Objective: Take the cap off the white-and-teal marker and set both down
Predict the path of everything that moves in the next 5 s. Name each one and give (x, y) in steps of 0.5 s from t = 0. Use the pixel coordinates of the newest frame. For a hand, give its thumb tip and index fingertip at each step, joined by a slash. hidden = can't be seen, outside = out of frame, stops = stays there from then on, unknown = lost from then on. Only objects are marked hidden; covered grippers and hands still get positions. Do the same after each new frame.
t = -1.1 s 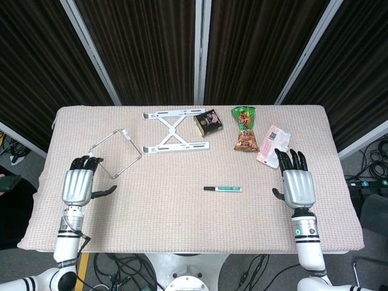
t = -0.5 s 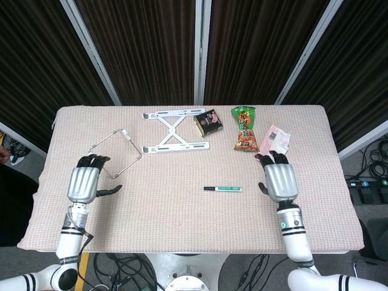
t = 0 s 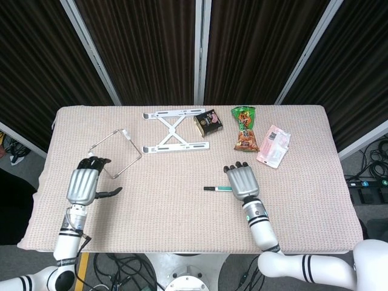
white-and-teal marker: (225, 189) (225, 189) (225, 189) (225, 189) (226, 189) (220, 179) (203, 157) (182, 151) (175, 154) (175, 156) (173, 158)
black marker cap: (209, 189) (209, 189) (209, 189) (209, 189) (210, 189) (203, 180) (185, 159) (164, 154) (157, 156) (157, 158) (155, 159)
left robot hand: (122, 188)/(111, 161) (122, 190)/(113, 162) (124, 190)/(115, 162) (123, 190)/(115, 162) (122, 191)/(114, 164) (122, 188)/(116, 160) (127, 173)/(126, 144) (140, 164)/(139, 140) (145, 164)/(144, 145) (147, 164)/(146, 149) (150, 164)/(149, 152)
right robot hand: (233, 185)/(224, 169) (232, 189)/(224, 175) (233, 191)/(226, 179) (232, 191)/(226, 182) (232, 190)/(226, 182) (227, 181)/(220, 173) (209, 160)/(203, 148) (186, 154)/(180, 141) (179, 156)/(174, 144) (177, 158)/(173, 146) (175, 160)/(171, 149)

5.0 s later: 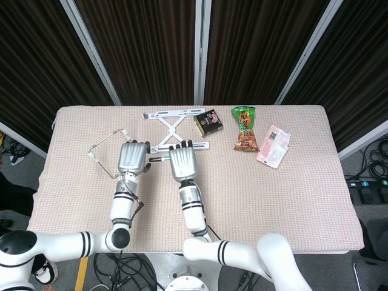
white-and-teal marker: (173, 158) (173, 158) (173, 158) (173, 159) (173, 160) (182, 160) (205, 168) (222, 178) (228, 185) stops
black marker cap: (155, 159) (155, 159) (155, 159) (155, 160) (155, 161) (156, 171) (166, 170) stops
left robot hand: (150, 164)/(149, 152) (151, 163)/(150, 154) (151, 162)/(150, 156) (152, 162)/(150, 158) (152, 163)/(150, 159) (143, 162)/(140, 159) (128, 168)/(124, 166) (117, 172)/(113, 166) (112, 178)/(107, 162) (105, 179)/(99, 159) (96, 185)/(88, 161)
right robot hand: (175, 160)/(171, 149) (175, 160)/(171, 149) (175, 160)/(171, 149) (175, 161)/(171, 150) (175, 162)/(171, 152) (186, 162)/(182, 151) (211, 170)/(206, 159) (230, 180)/(224, 168) (240, 184)/(234, 168) (261, 189)/(258, 158) (296, 201)/(299, 164)

